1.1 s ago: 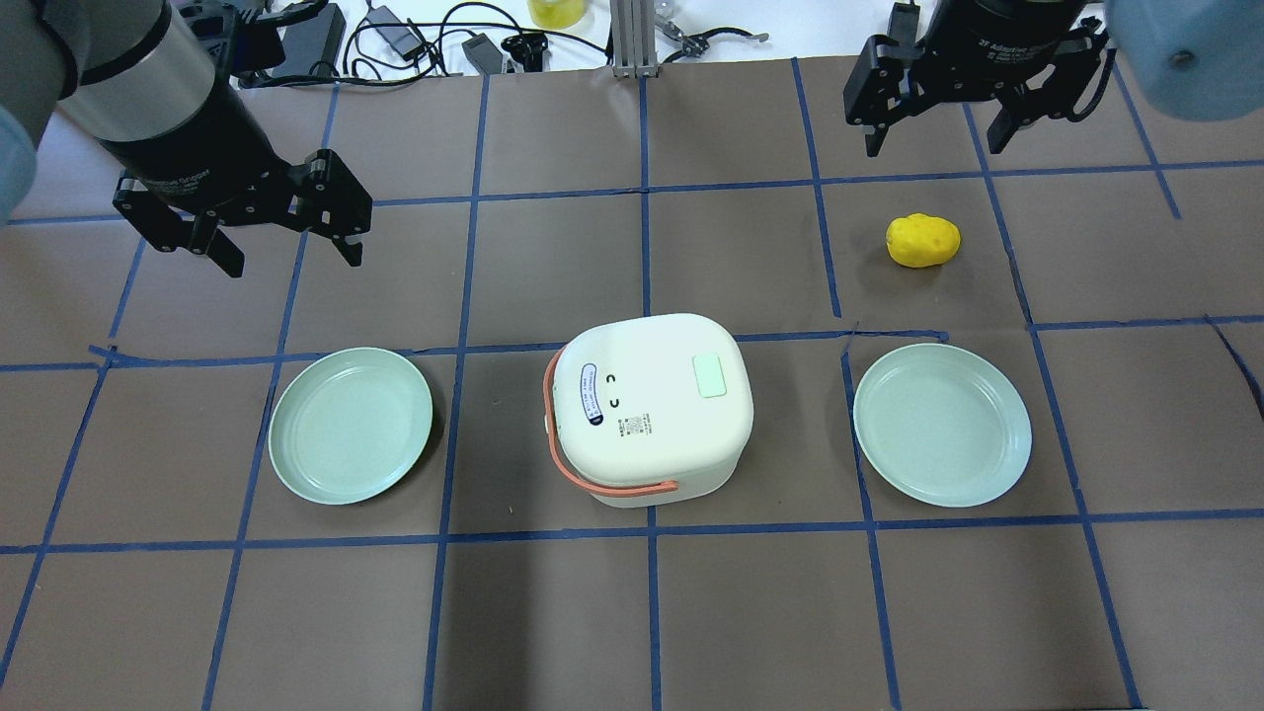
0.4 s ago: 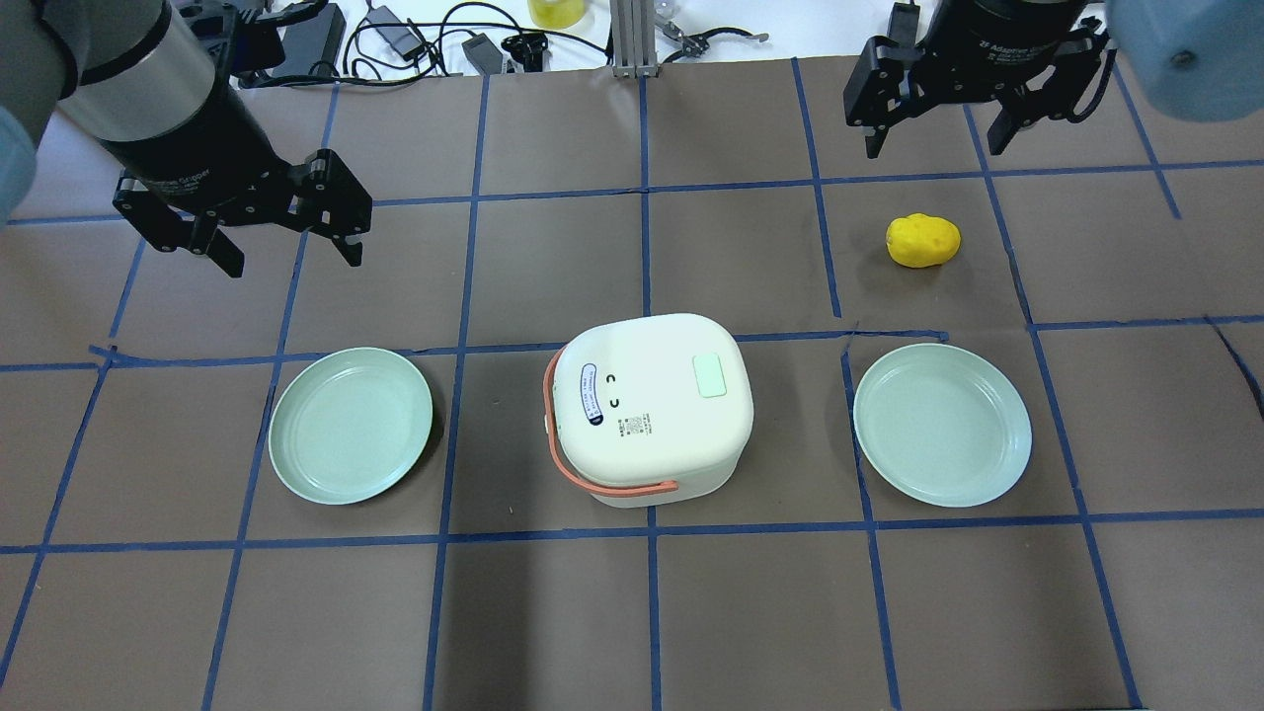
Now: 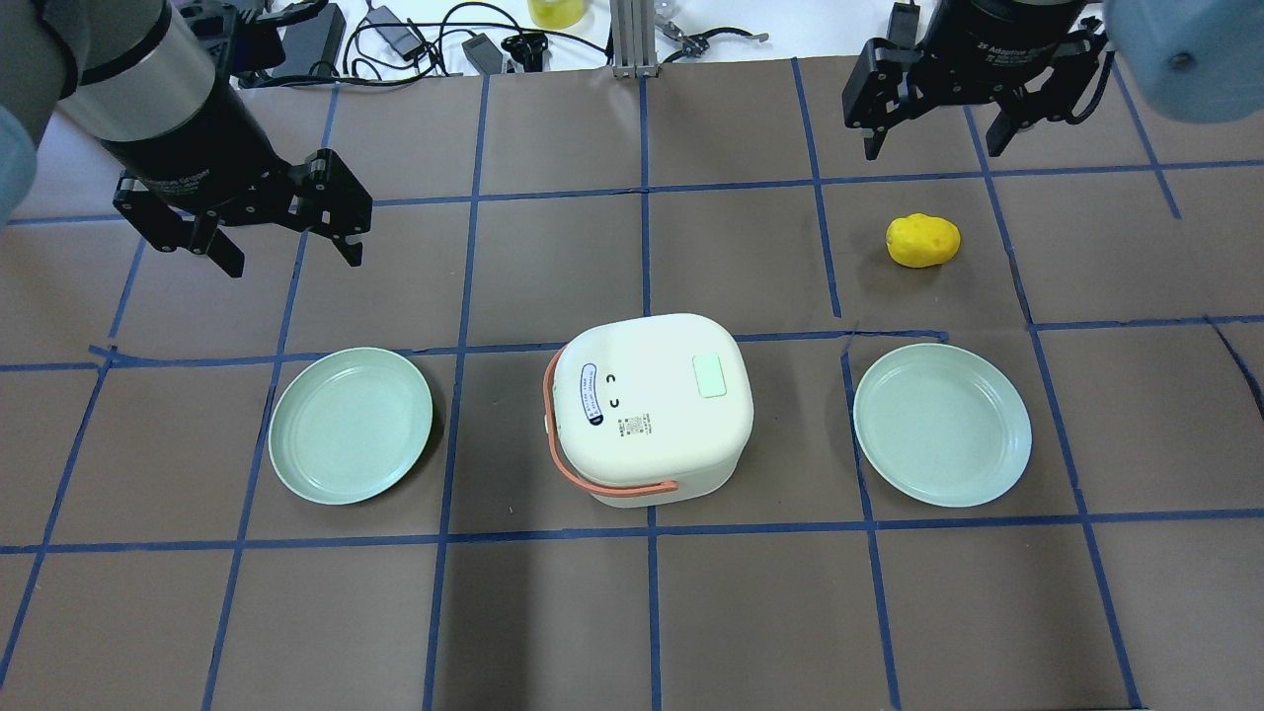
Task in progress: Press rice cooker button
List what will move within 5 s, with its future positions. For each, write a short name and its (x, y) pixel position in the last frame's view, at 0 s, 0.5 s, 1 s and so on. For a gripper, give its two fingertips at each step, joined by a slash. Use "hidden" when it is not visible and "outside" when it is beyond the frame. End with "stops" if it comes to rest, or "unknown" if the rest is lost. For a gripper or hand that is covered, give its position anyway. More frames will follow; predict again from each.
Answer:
robot's right gripper: (875, 150)/(988, 147) (874, 156)/(987, 153) (862, 191)/(929, 192) (804, 271)/(805, 271) (745, 337)/(746, 337) (714, 370)/(715, 370) (712, 380)/(713, 380) (710, 378)/(711, 378) (702, 344)/(739, 342) (738, 244)/(841, 238) (832, 168)/(942, 158)

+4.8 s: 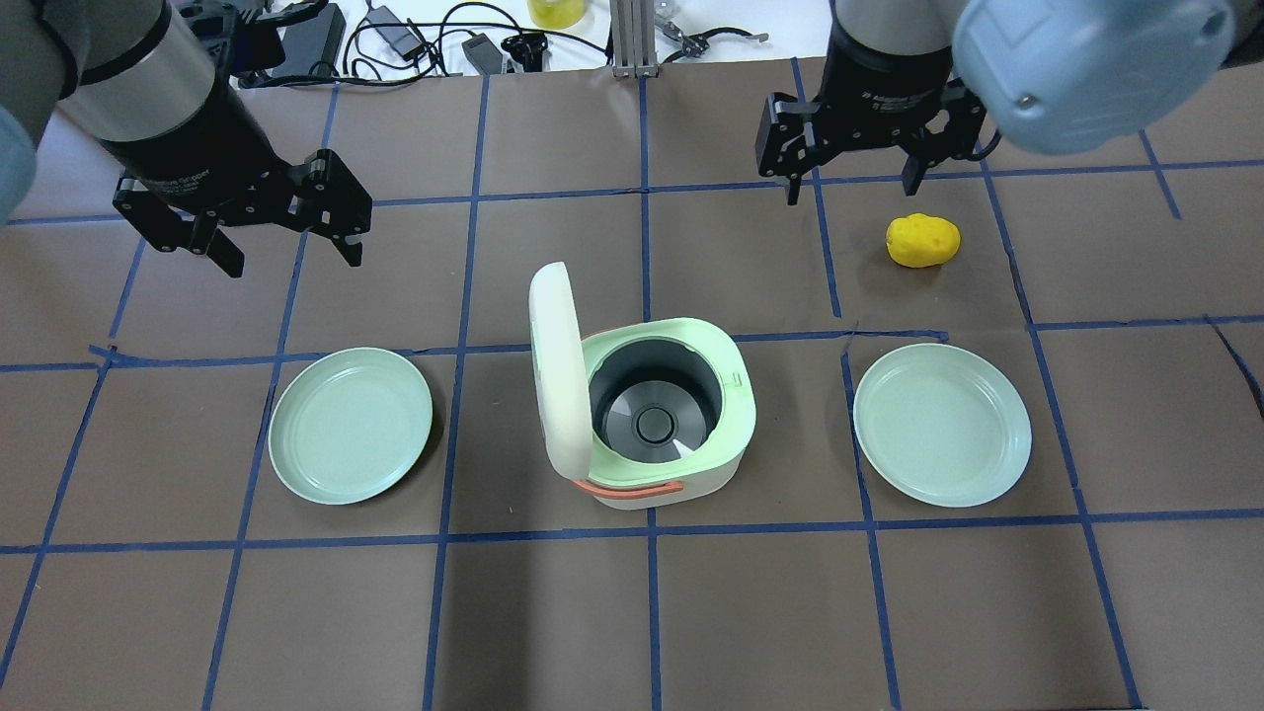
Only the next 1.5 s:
robot's right gripper: (795, 196)/(903, 187) (873, 144)/(983, 133) (893, 137)/(1004, 130) (898, 138)/(1011, 130)

